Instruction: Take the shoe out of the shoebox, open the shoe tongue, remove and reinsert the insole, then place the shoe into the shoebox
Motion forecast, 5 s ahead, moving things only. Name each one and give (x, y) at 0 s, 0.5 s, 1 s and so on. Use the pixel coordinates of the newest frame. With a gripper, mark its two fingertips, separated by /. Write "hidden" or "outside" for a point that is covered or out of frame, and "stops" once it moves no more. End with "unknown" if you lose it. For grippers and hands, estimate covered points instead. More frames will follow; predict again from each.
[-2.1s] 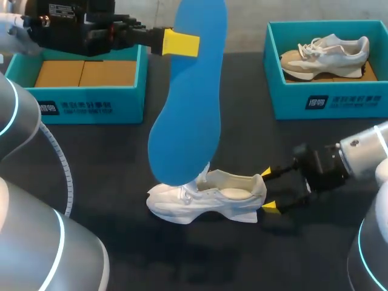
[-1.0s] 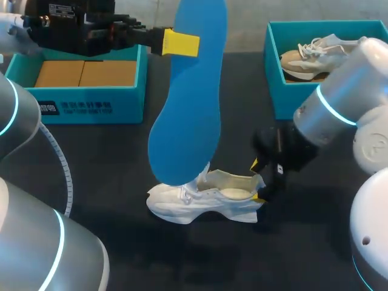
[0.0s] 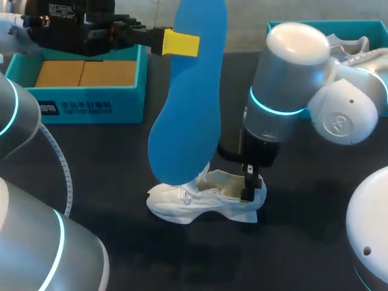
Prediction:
robot's right gripper: (244, 201)/(246, 173) (239, 189)/(239, 161) (230, 186)/(230, 159) (225, 191)/(224, 165) (225, 192)/(225, 174) (225, 190)/(225, 184) (225, 189)/(225, 188) (225, 185)/(225, 184) (226, 192)/(227, 192) (223, 197)/(224, 197) (227, 202)/(227, 202)

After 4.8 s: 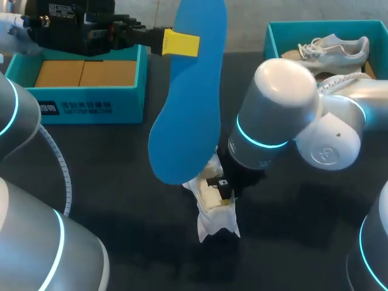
white sneaker: (209, 191) (213, 192) (217, 193) stops
robot's right gripper: (225, 201)/(226, 201) (229, 205)/(230, 205) (232, 207)/(233, 207) (233, 209)/(234, 209) (219, 204)/(243, 202) (218, 195)/(250, 190) (234, 179)/(261, 173) (249, 173)/(270, 170) (255, 164)/(271, 165) (269, 155)/(281, 164) (269, 142)/(277, 157)

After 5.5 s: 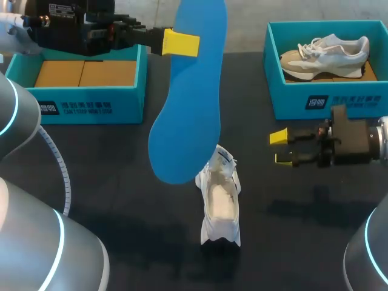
black and blue insole: (191, 93) (191, 93) (191, 93) (192, 88) (199, 50) (201, 40) (200, 36) (199, 47) (195, 54) (190, 71) (185, 92)
robot's left gripper: (199, 45)/(199, 46) (199, 45)/(199, 46) (199, 45)/(199, 46) (198, 37)/(197, 37) (196, 3)/(196, 4) (197, 2)/(197, 4) outside (189, 29)/(189, 32) (183, 53)/(183, 55) (185, 70)/(186, 72) (179, 104)/(179, 106)
robot's right gripper: (270, 141)/(275, 158) (266, 135)/(269, 154) (266, 127)/(267, 146) stops

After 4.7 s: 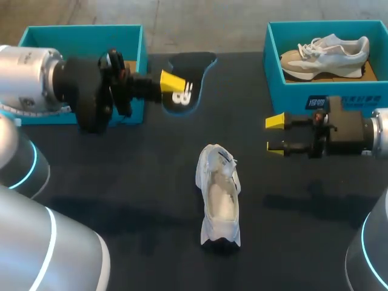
black and blue insole: (189, 82) (182, 99) (188, 109) (189, 114) (192, 118) (199, 121) stops
robot's left gripper: (184, 87)/(184, 88) (178, 110)/(178, 111) (185, 122)/(185, 123) (188, 131)/(188, 131) (189, 136)/(189, 136) (199, 141)/(199, 141) stops
robot's right gripper: (266, 126)/(267, 146) (266, 126)/(267, 146) (265, 126)/(267, 146) (265, 126)/(267, 146) (265, 126)/(267, 146) (265, 126)/(267, 146) (265, 126)/(267, 146) (265, 126)/(267, 146) (249, 110)/(253, 132) (230, 93)/(235, 119) (212, 82)/(217, 110)

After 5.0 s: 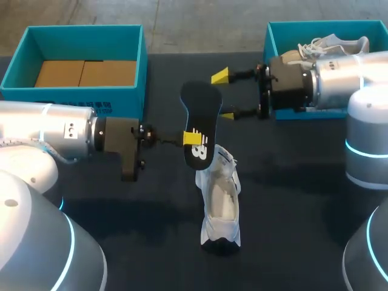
black and blue insole: (201, 124) (201, 123) (201, 120) (201, 117) (201, 116) (201, 116) (203, 116) (206, 122) (207, 132) (202, 138) (201, 140)
robot's left gripper: (200, 140)/(200, 140) (200, 140)/(200, 140) (200, 140)/(200, 140) (200, 140)/(200, 140) (200, 140)/(200, 140) (201, 140)/(200, 140) (201, 139)/(200, 140) (197, 139)/(192, 143) (172, 127)/(162, 138) (162, 113)/(144, 125) (163, 112)/(144, 124)
robot's right gripper: (212, 82)/(217, 110) (204, 77)/(210, 103) (202, 85)/(206, 99) (203, 85)/(205, 96) (204, 87)/(206, 93) (209, 89)/(209, 91) (210, 91)/(210, 92) (213, 97)/(213, 98) (213, 109)/(213, 110) (209, 114)/(210, 116) (209, 114)/(209, 115)

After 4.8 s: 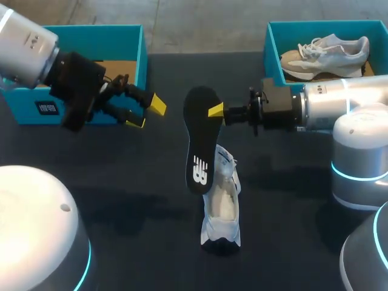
black and blue insole: (202, 138) (201, 144) (201, 145) (200, 146) stops
robot's left gripper: (163, 111)/(144, 123) (175, 116)/(150, 131) (185, 105)/(153, 121) (188, 91)/(152, 102) (207, 85)/(169, 91) (213, 86)/(174, 86) (211, 89)/(171, 91) (189, 90)/(150, 99) (168, 90)/(136, 106) (155, 89)/(133, 107) (145, 87)/(137, 110)
robot's right gripper: (209, 114)/(209, 116) (207, 120)/(207, 121) (207, 121)/(208, 122) (206, 125)/(206, 126) stops

